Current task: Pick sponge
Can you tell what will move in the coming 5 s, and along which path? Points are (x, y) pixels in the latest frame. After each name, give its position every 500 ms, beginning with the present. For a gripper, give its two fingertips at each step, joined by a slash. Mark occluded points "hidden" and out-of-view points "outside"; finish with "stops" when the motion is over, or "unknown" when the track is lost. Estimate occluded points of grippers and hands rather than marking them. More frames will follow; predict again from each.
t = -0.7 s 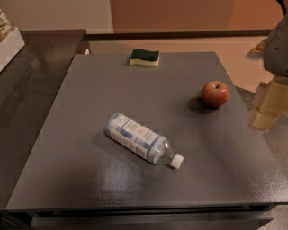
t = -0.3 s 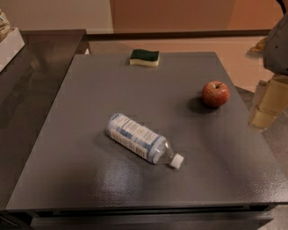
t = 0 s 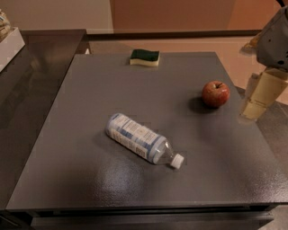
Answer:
robot gripper: (244, 122)/(241, 109) (224, 106)/(222, 95) (199, 91)/(198, 81) (174, 78)/(175, 70) (154, 71)/(156, 62) (142, 68)/(147, 59) (136, 69)/(142, 58) (134, 70)/(140, 57) (136, 70)/(142, 56) (140, 68)/(145, 55) (145, 61)/(147, 52)

